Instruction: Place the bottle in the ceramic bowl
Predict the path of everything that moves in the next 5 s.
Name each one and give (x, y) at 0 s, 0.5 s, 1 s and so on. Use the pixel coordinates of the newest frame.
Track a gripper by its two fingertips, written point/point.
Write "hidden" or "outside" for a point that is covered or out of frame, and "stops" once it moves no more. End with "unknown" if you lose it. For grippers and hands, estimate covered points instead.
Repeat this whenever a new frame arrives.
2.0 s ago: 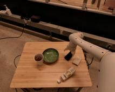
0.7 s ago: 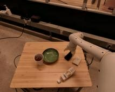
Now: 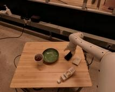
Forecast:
robot's right gripper: (73, 56)/(65, 52) (73, 56)/(65, 52) (70, 60)/(62, 54) (73, 63)/(65, 57) (73, 67)/(65, 60) (74, 68)/(65, 61) (75, 69)/(67, 62) (75, 71)/(67, 64) (75, 72)/(67, 65) (74, 74)/(66, 67) (75, 74)/(66, 67)

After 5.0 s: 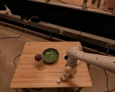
clear plastic bottle with white cap: (67, 75) (67, 75) (68, 74) (68, 73) (68, 71) (70, 67) (69, 63) (64, 60) (62, 56) (60, 53) (58, 53)
robot's right gripper: (75, 74)/(66, 67) (75, 76)/(67, 69) (74, 74)/(71, 72) (73, 71)/(73, 71) (74, 68)/(73, 68) (74, 66)/(74, 65) (76, 62)/(75, 61) (69, 58)/(69, 58) (67, 55)/(67, 54) (66, 52)/(65, 52) (63, 51)/(63, 51)

